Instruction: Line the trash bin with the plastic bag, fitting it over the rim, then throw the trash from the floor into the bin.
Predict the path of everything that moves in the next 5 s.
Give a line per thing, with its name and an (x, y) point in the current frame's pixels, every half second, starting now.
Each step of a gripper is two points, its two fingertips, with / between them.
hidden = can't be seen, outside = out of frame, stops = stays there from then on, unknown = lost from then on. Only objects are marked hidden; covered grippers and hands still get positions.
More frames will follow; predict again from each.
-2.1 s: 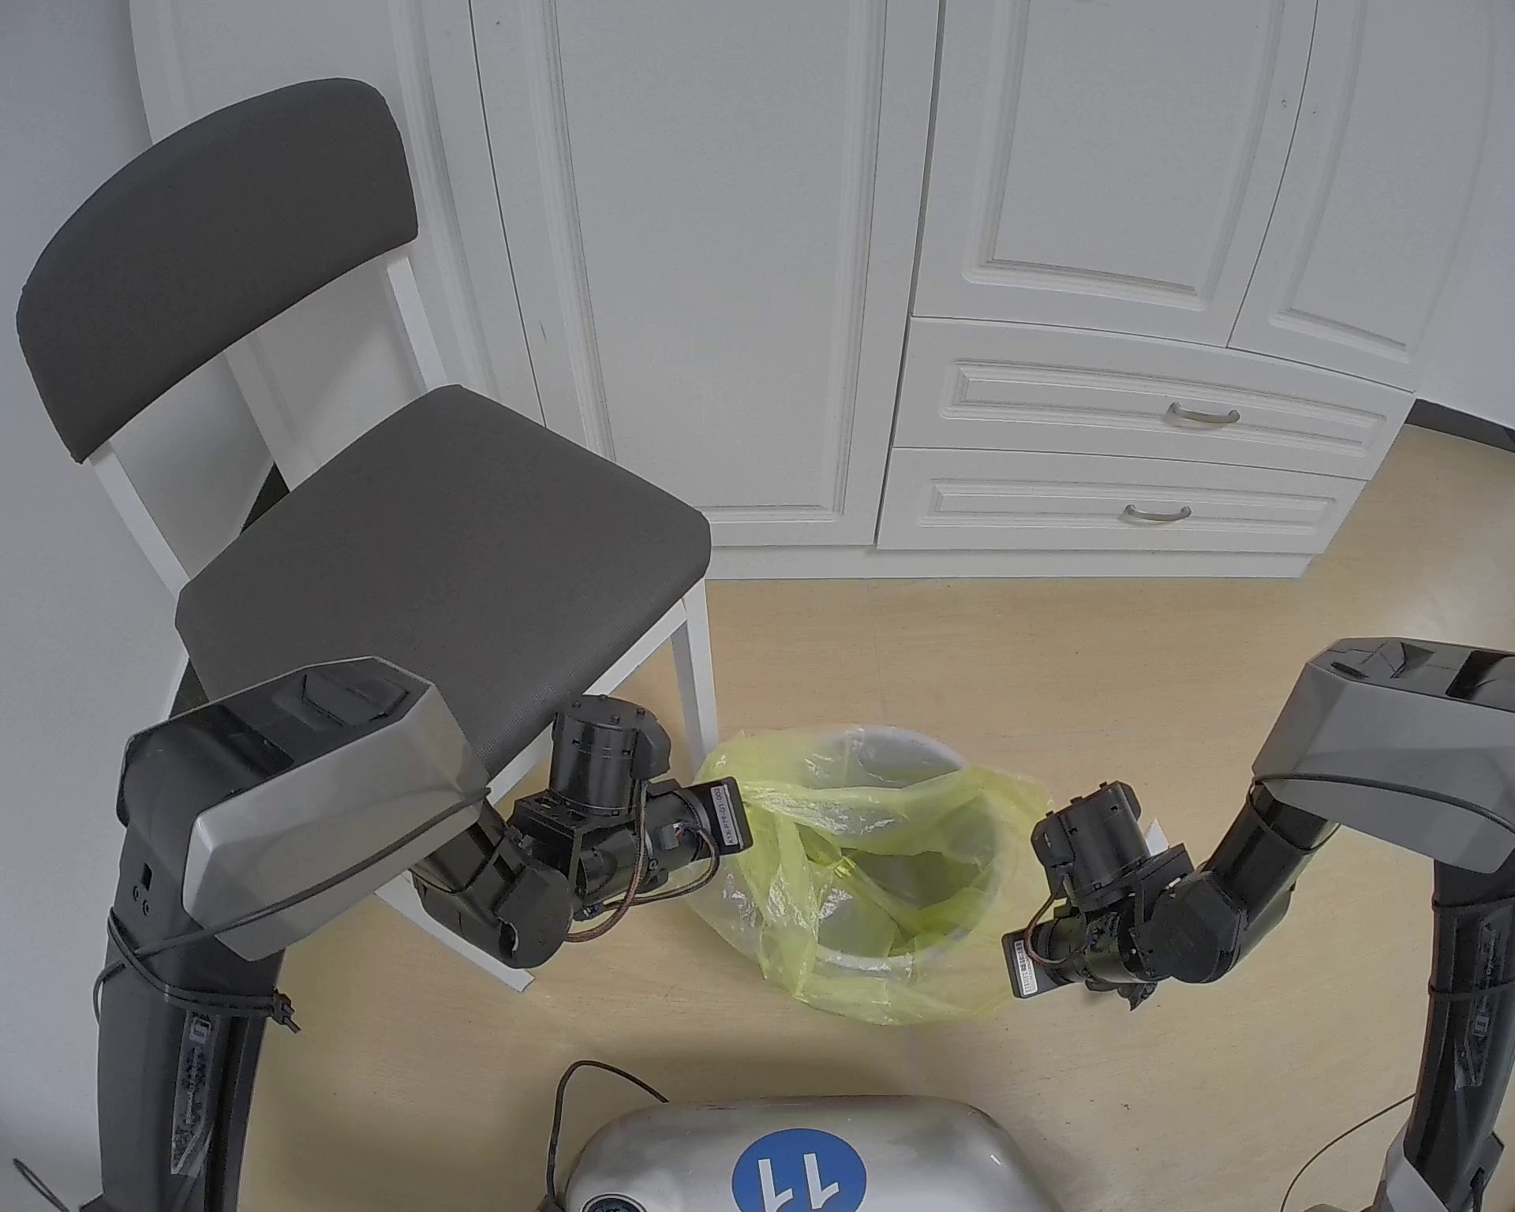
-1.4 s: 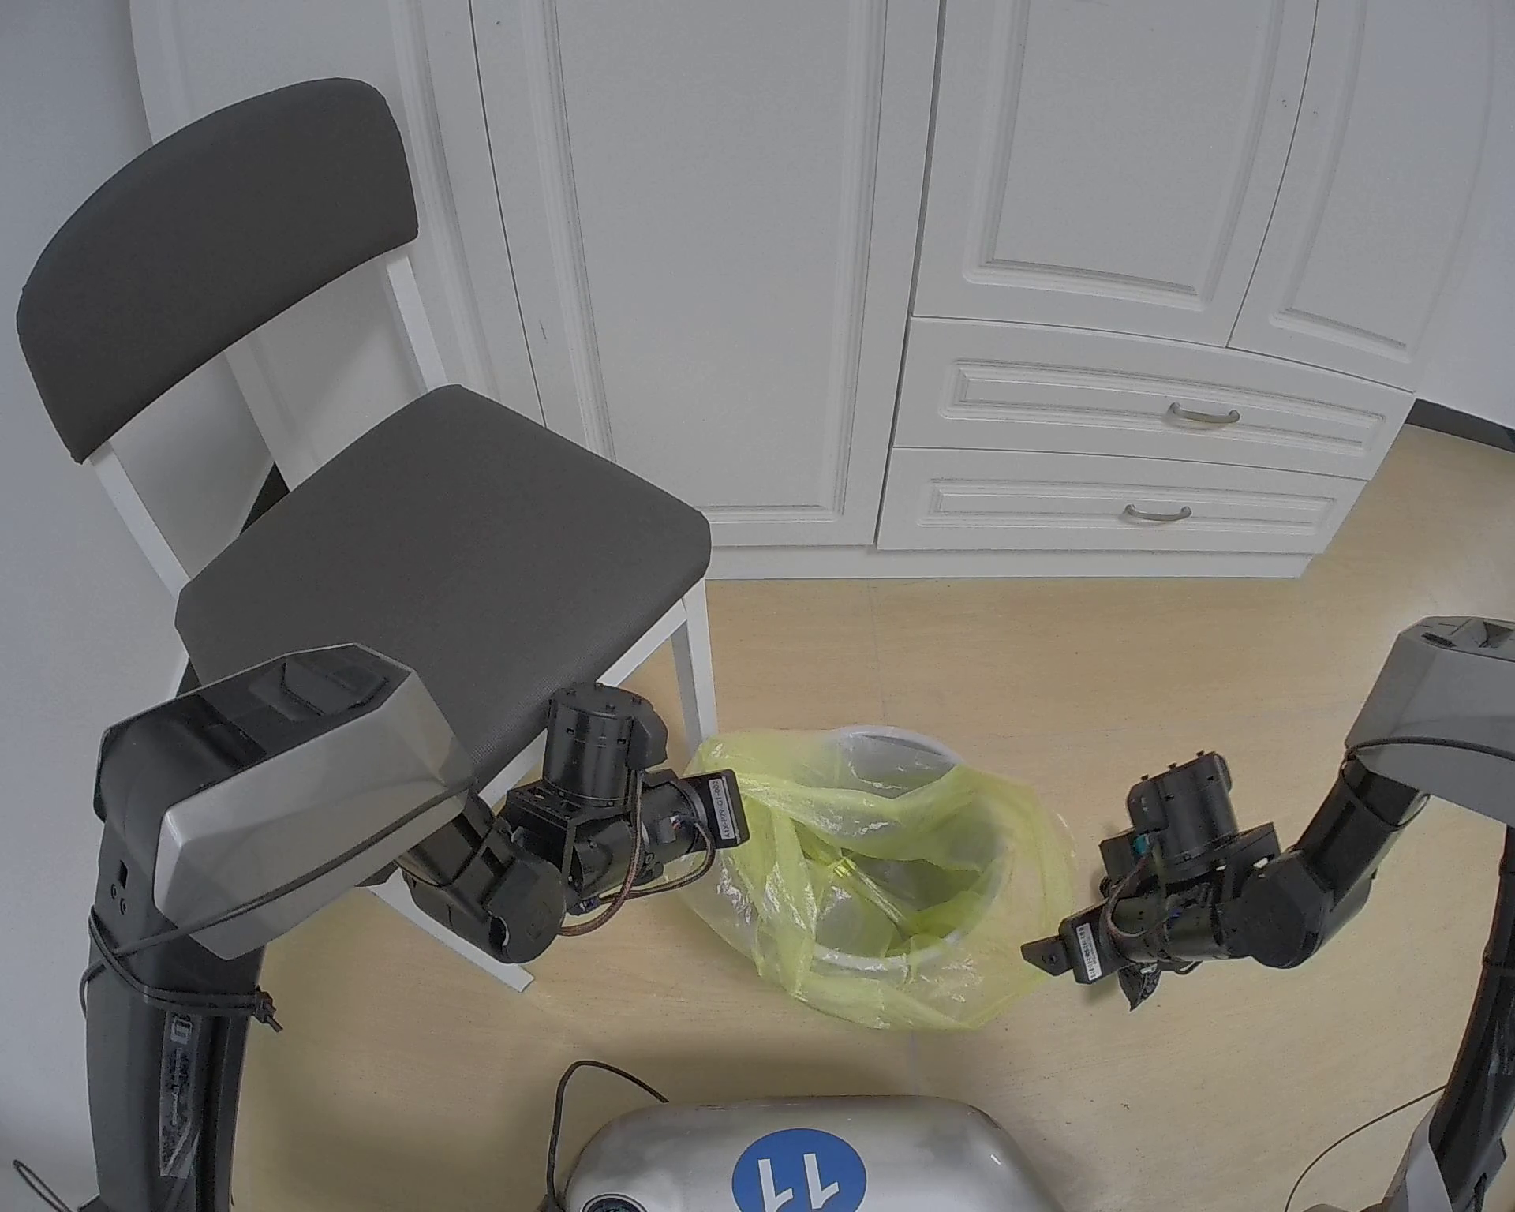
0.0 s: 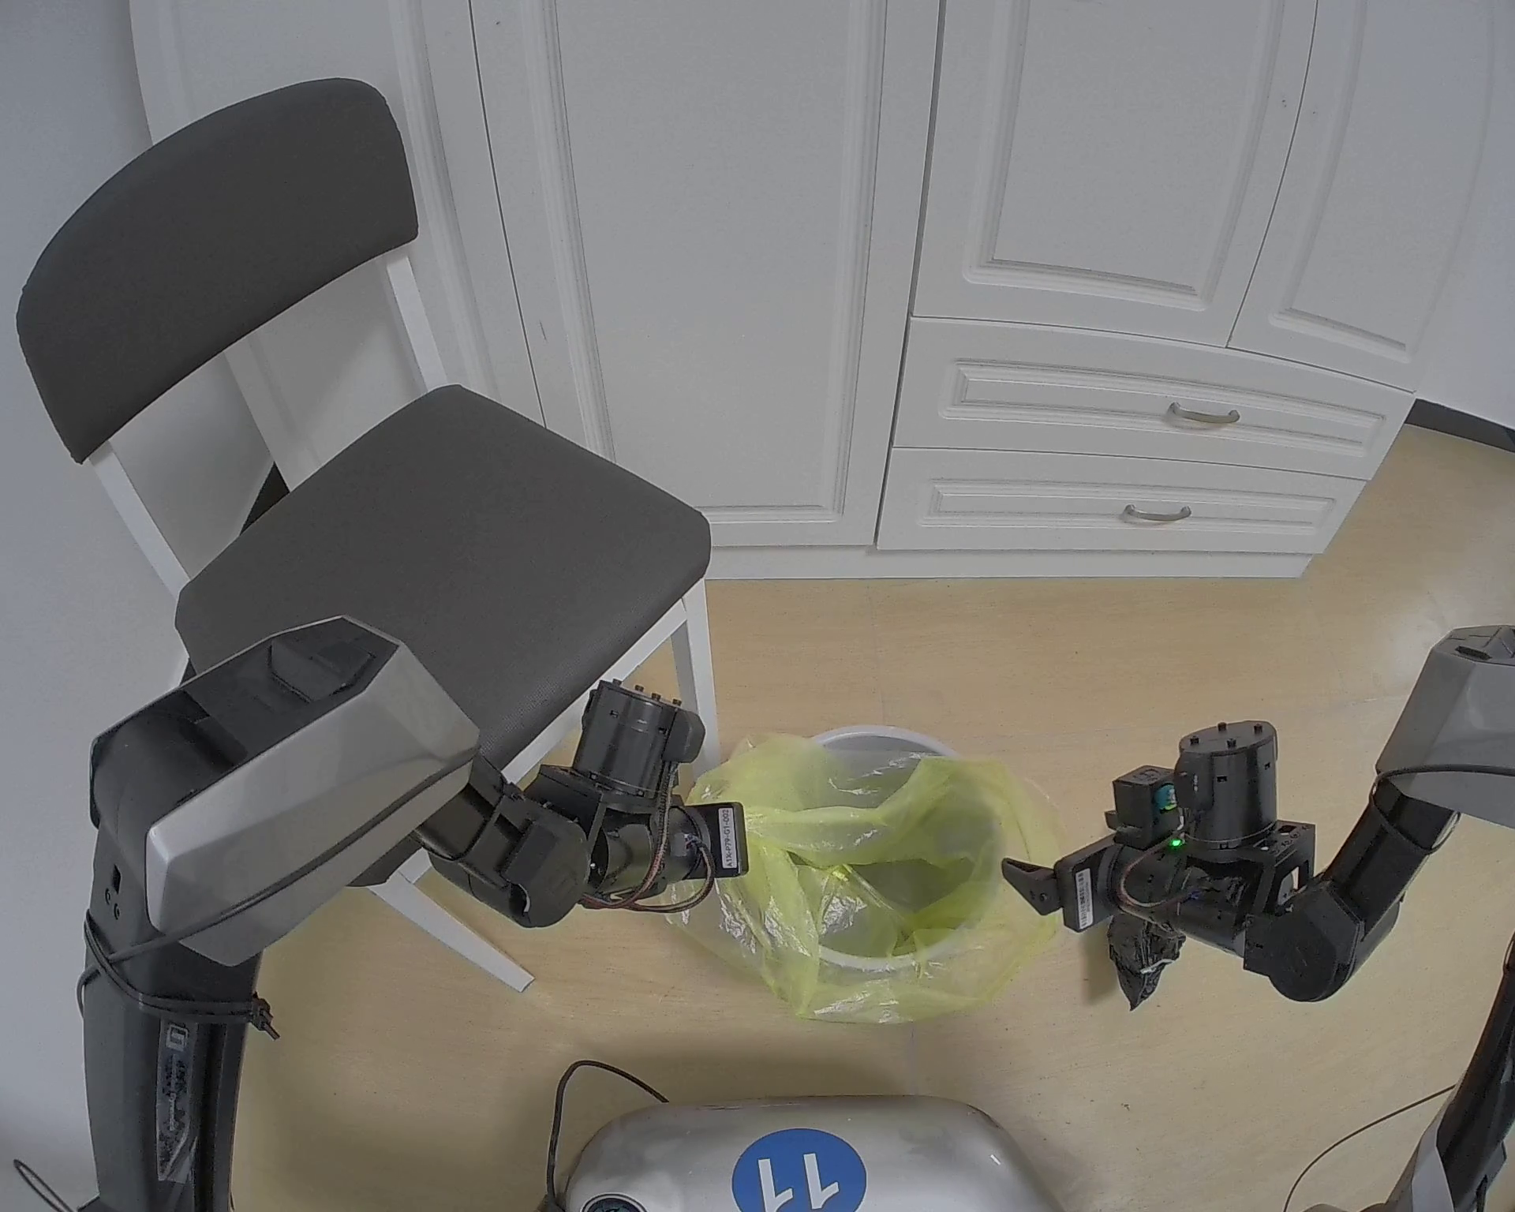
yellow plastic bag: (869, 876) (873, 876) (877, 876) (878, 876) (883, 872) (891, 856) (895, 840) stops
robot's left gripper: (718, 844)/(723, 844) (695, 839)/(743, 835) (668, 841)/(776, 834) (668, 838)/(776, 832) (665, 836)/(774, 830) (657, 819)/(764, 808) (638, 780)/(741, 761) (620, 766)/(719, 741) (618, 772)/(718, 748) (655, 819)/(765, 810) (697, 796)/(805, 780)
robot's right gripper: (1010, 864)/(1107, 819) (937, 850)/(1018, 752) (931, 842)/(983, 736) (951, 824)/(995, 752) (1009, 762)/(1013, 758) (1033, 704)/(1038, 702) (1039, 727)/(1044, 726) (1049, 736)/(1056, 736) (1014, 780)/(1111, 766) (1035, 799)/(1133, 786) (1009, 783)/(1102, 781)

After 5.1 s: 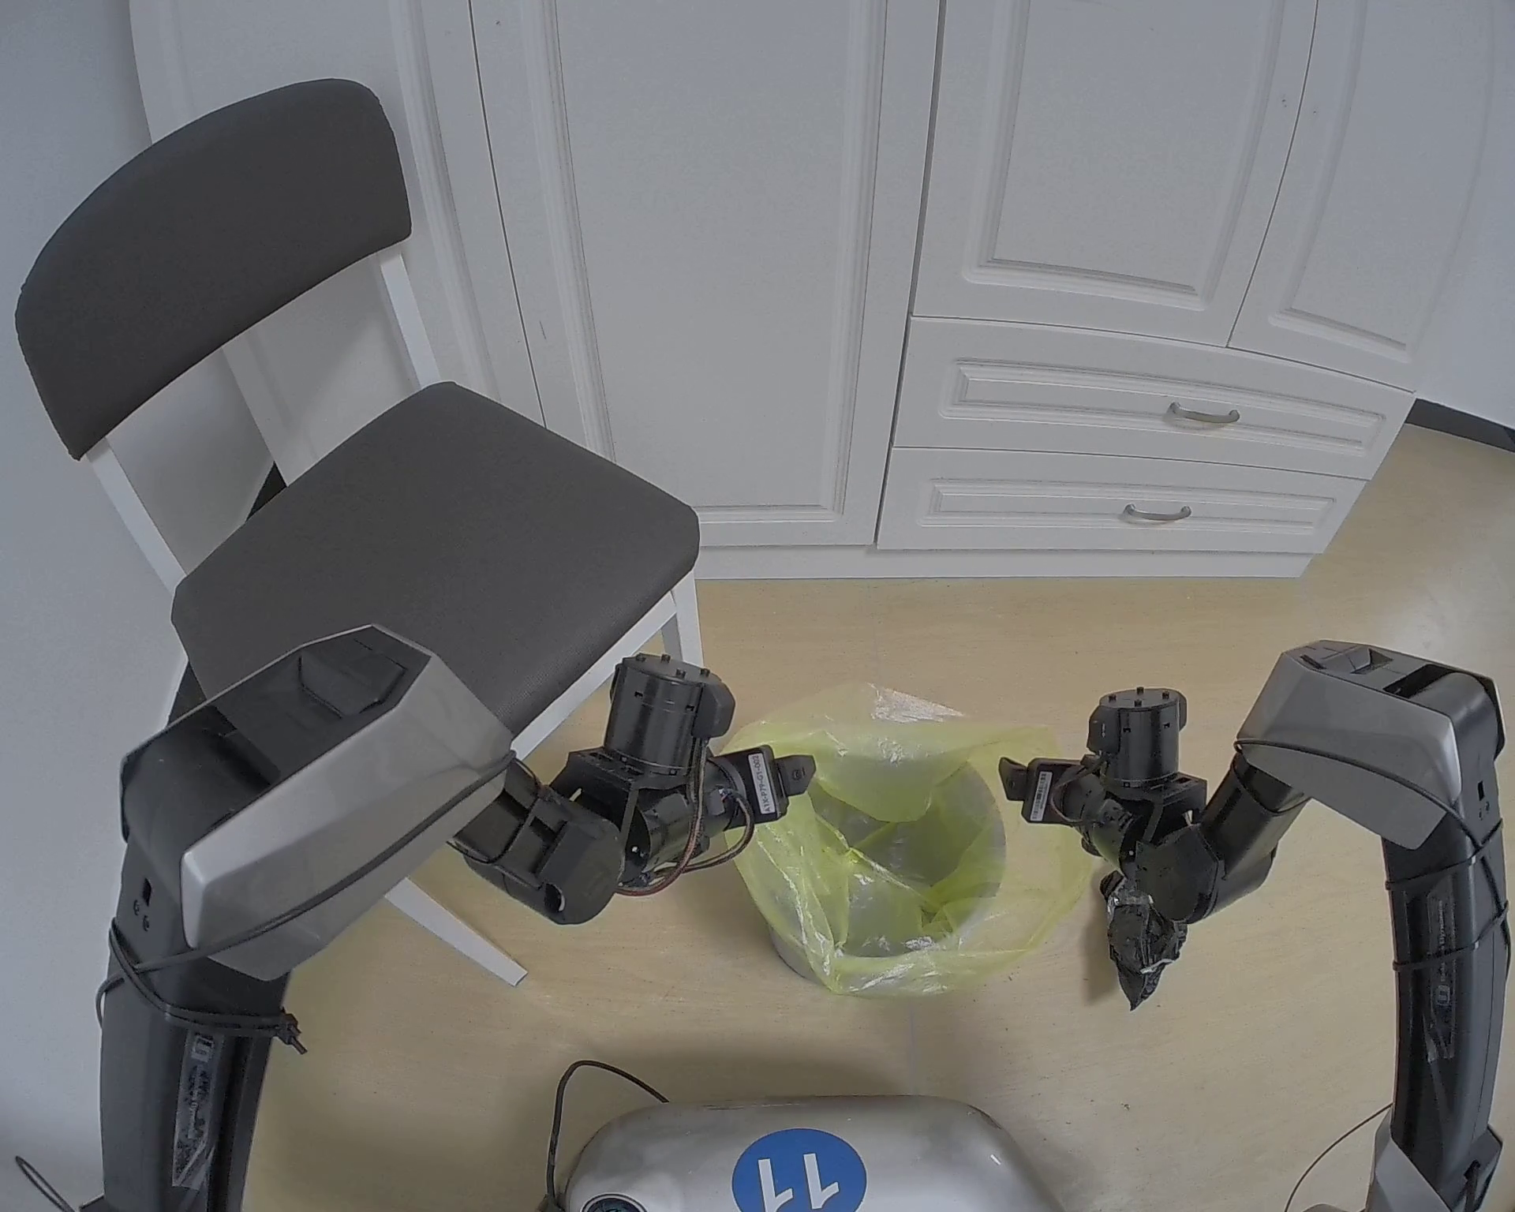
yellow plastic bag: (895, 838) (897, 833) (896, 835) (896, 836) (895, 838) (896, 841) (889, 847) (876, 853) (868, 847) stops
robot's left gripper: (700, 790)/(806, 769) (691, 754)/(789, 722) (682, 764)/(777, 732) (661, 785)/(756, 755) (638, 772)/(747, 757) (680, 821)/(795, 824) (625, 886)/(736, 911) (613, 899)/(718, 926) (609, 870)/(711, 881) (591, 893)/(696, 915) (621, 863)/(731, 895)
robot's right gripper: (1008, 763)/(1100, 768) (1010, 712)/(1092, 737) (998, 732)/(1077, 760) (1004, 730)/(1085, 759) (1008, 723)/(1101, 737) (1024, 833)/(1121, 815) (1042, 891)/(1135, 855) (1021, 940)/(1111, 897) (1021, 908)/(1114, 876) (1041, 906)/(1133, 868) (1040, 841)/(1136, 820)

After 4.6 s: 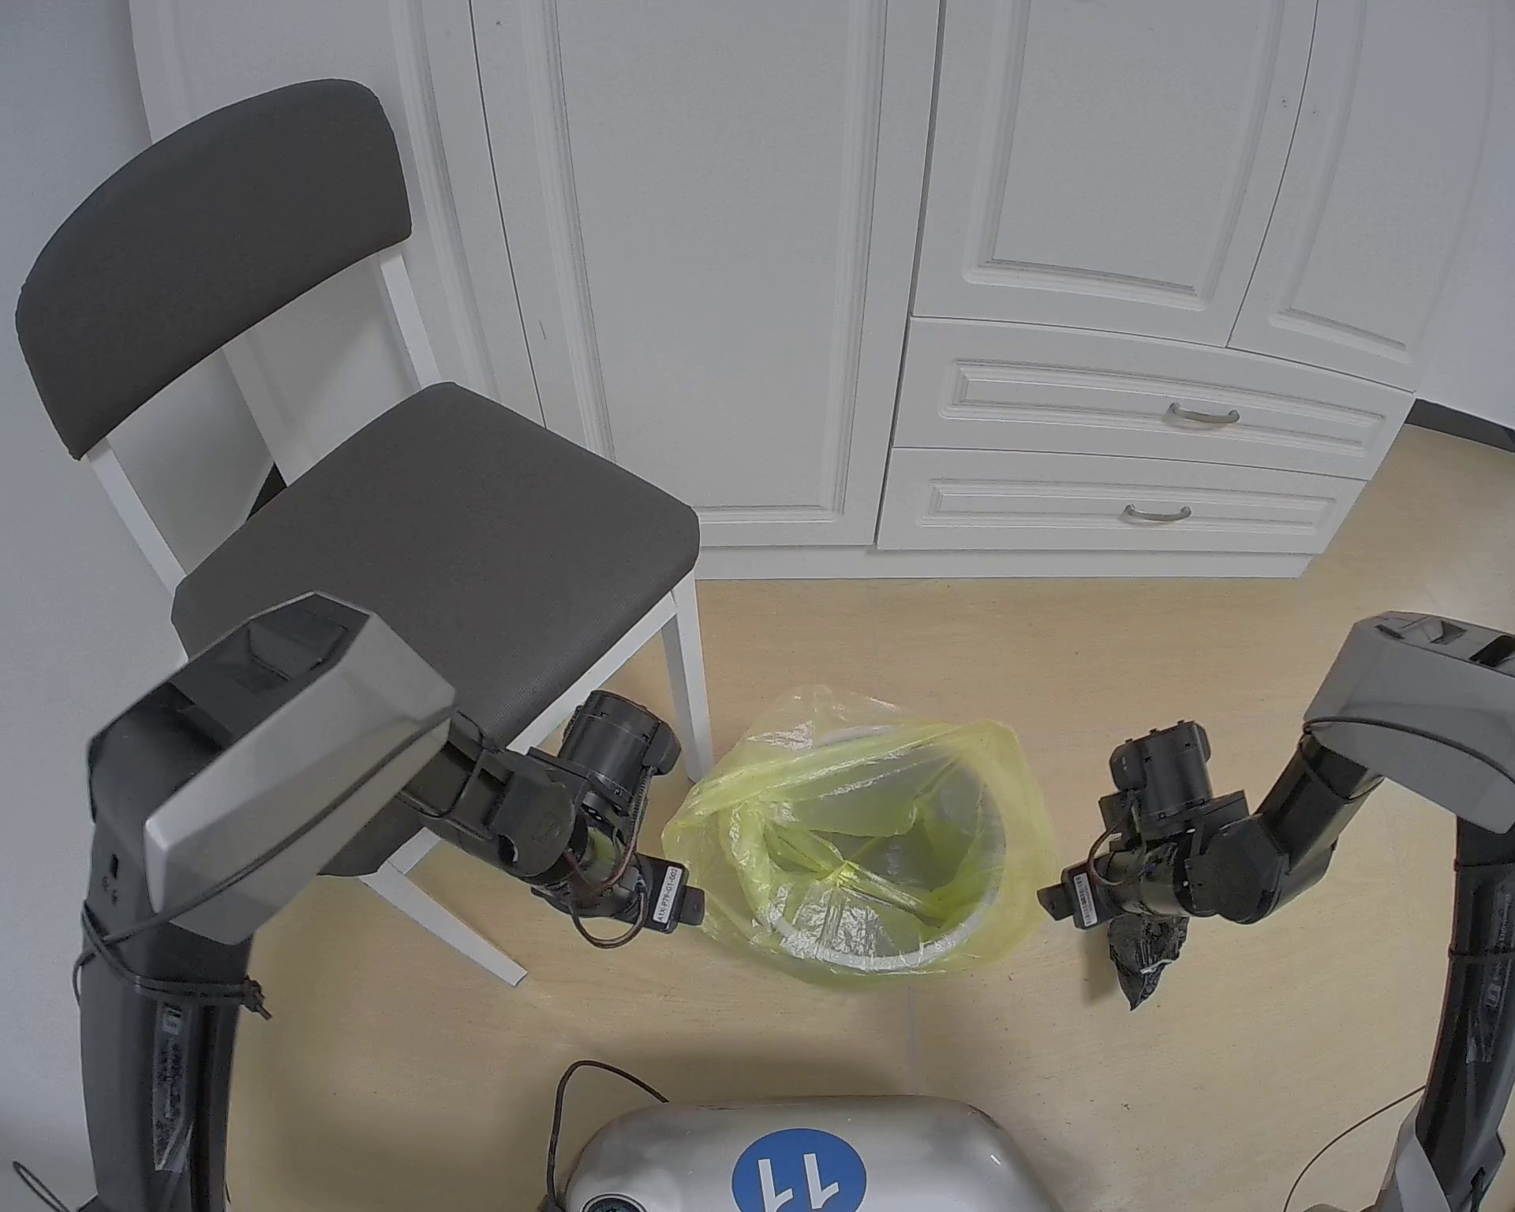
robot's left gripper: (589, 893)/(695, 921) (634, 848)/(745, 878) (665, 827)/(774, 834) (652, 777)/(757, 768) (655, 751)/(753, 732) (635, 789)/(729, 769) (622, 777)/(718, 751) (621, 781)/(723, 762) (625, 808)/(726, 795) (634, 815)/(731, 805) (602, 841)/(694, 850)
robot's right gripper: (1047, 895)/(1140, 856) (1030, 832)/(1127, 816) (990, 791)/(1083, 802) (984, 741)/(1071, 769) (985, 734)/(1067, 766) (992, 755)/(1072, 786) (1002, 755)/(1081, 788) (1006, 816)/(1090, 842) (1022, 803)/(1105, 829) (1021, 815)/(1104, 837) (1021, 816)/(1104, 839)

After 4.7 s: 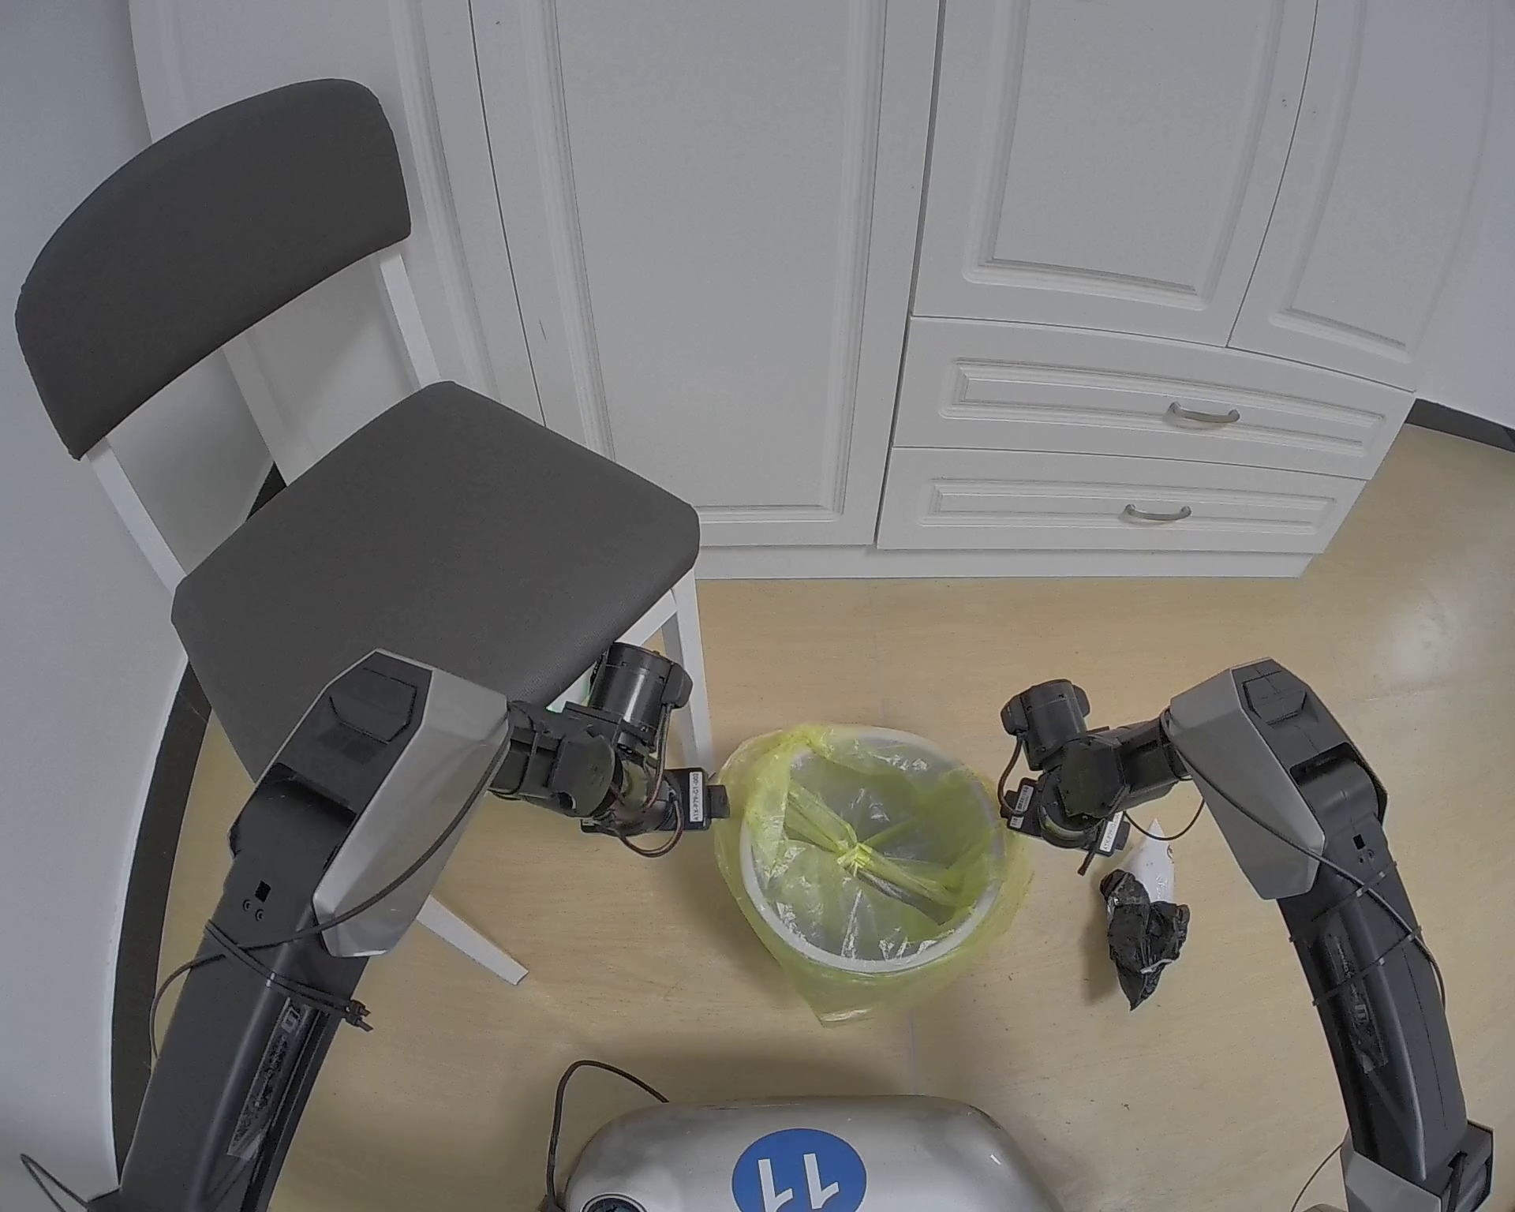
robot's left gripper: (622, 820)/(718, 815) (598, 849)/(688, 861) (585, 848)/(679, 861) (594, 852)/(694, 869) (596, 858)/(704, 877) (606, 850)/(724, 872) (604, 844)/(732, 870) (553, 836)/(693, 866) (478, 800)/(620, 827) (409, 736)/(548, 750) (352, 695)/(501, 711)
robot's right gripper: (1021, 817)/(1104, 839) (1021, 817)/(1104, 839) (1032, 808)/(1113, 831) (1032, 811)/(1116, 834) (1046, 807)/(1135, 826) (1073, 780)/(1164, 791) (1112, 698)/(1200, 693) (1163, 743)/(1252, 721) (1191, 765)/(1282, 739) (1211, 793)/(1301, 793) (1205, 715)/(1289, 749)

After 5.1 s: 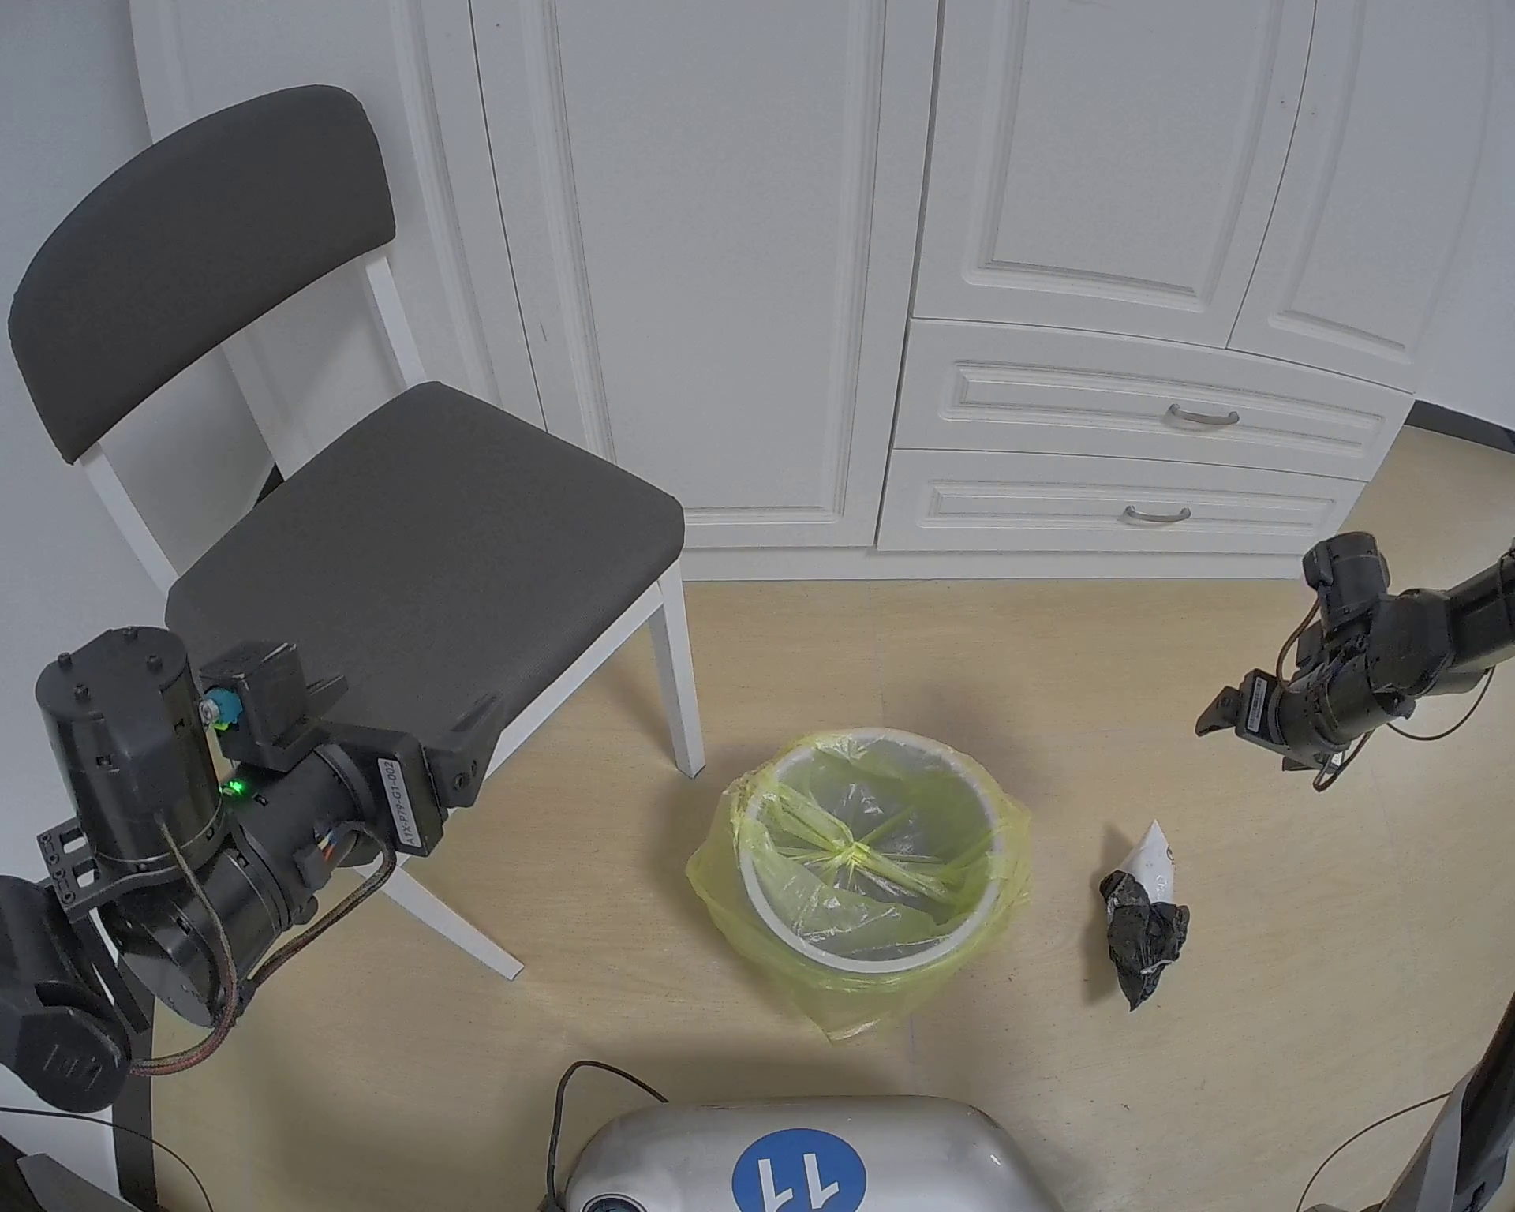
yellow plastic bag: (862, 873) (862, 873) (862, 873) (862, 873) (862, 873) (862, 873) (862, 873) (862, 873) (862, 873) (860, 847) (857, 809)
crumpled black and white trash: (1143, 918) (1143, 918) (1143, 918) (1143, 918) (1143, 918) (1143, 918) (1143, 918) (1143, 918) (1143, 918) (1139, 897) (1133, 865)
gray chair with white legs: (372, 497) (372, 497) (372, 497) (372, 497) (372, 497) (372, 497) (372, 497) (372, 497) (372, 497) (380, 482) (392, 460)
robot's left gripper: (347, 692)/(497, 709) (335, 680)/(486, 697) (338, 691)/(488, 711) (346, 703)/(496, 726) (350, 699)/(500, 722) (356, 703)/(507, 728) (360, 708)/(510, 733) (361, 711)/(511, 737) (360, 714)/(510, 741) (362, 663)/(514, 688) (361, 668)/(513, 694)
robot's right gripper: (1203, 732)/(1285, 763) (1163, 724)/(1235, 755) (1138, 799)/(1206, 823) (1132, 867)/(1200, 887) (1120, 871)/(1189, 890) (1115, 872)/(1173, 888) (1144, 882)/(1148, 883) (1154, 868)/(1158, 869) (1169, 822)/(1176, 824) (1141, 805)/(1209, 832) (1140, 812)/(1208, 836)

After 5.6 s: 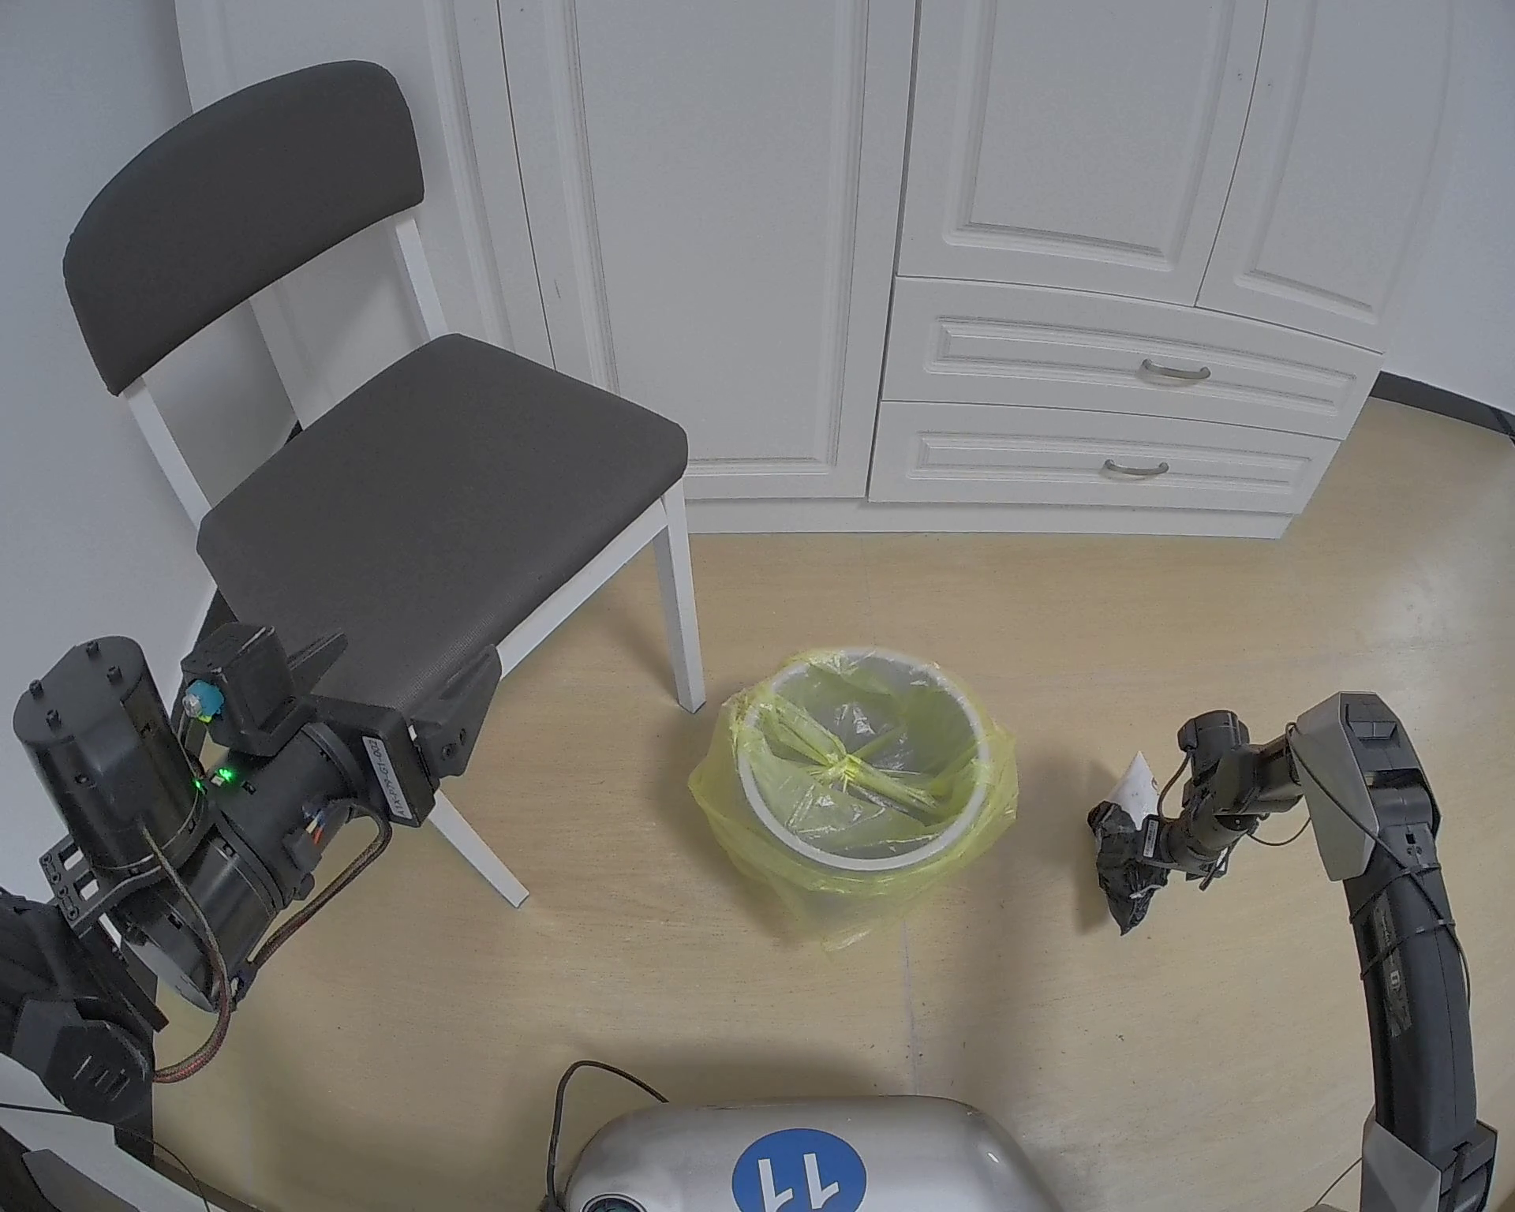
crumpled black and white trash: (1129, 845) (1141, 840) (1150, 821) (1139, 783) (1127, 745) (1114, 716) (1095, 724) (1068, 748) (1082, 745) (1079, 688) (1063, 717)
robot's left gripper: (347, 648)/(492, 664) (348, 660)/(494, 681) (345, 664)/(491, 689) (344, 667)/(490, 697) (345, 661)/(491, 692) (330, 643)/(478, 673) (324, 633)/(473, 662) (302, 593)/(451, 615) (293, 588)/(442, 612) (270, 581)/(420, 601) (259, 583)/(407, 600)
robot's right gripper: (1130, 862)/(1190, 875) (1166, 852)/(1169, 853) (1174, 834)/(1177, 836) (1176, 798)/(1179, 800) (1159, 761)/(1162, 763) (1130, 711)/(1134, 712) (1113, 703)/(1118, 704) (1084, 731)/(1089, 730) (1091, 728)/(1098, 726) (1094, 663)/(1101, 662) (1070, 657)/(1078, 654)

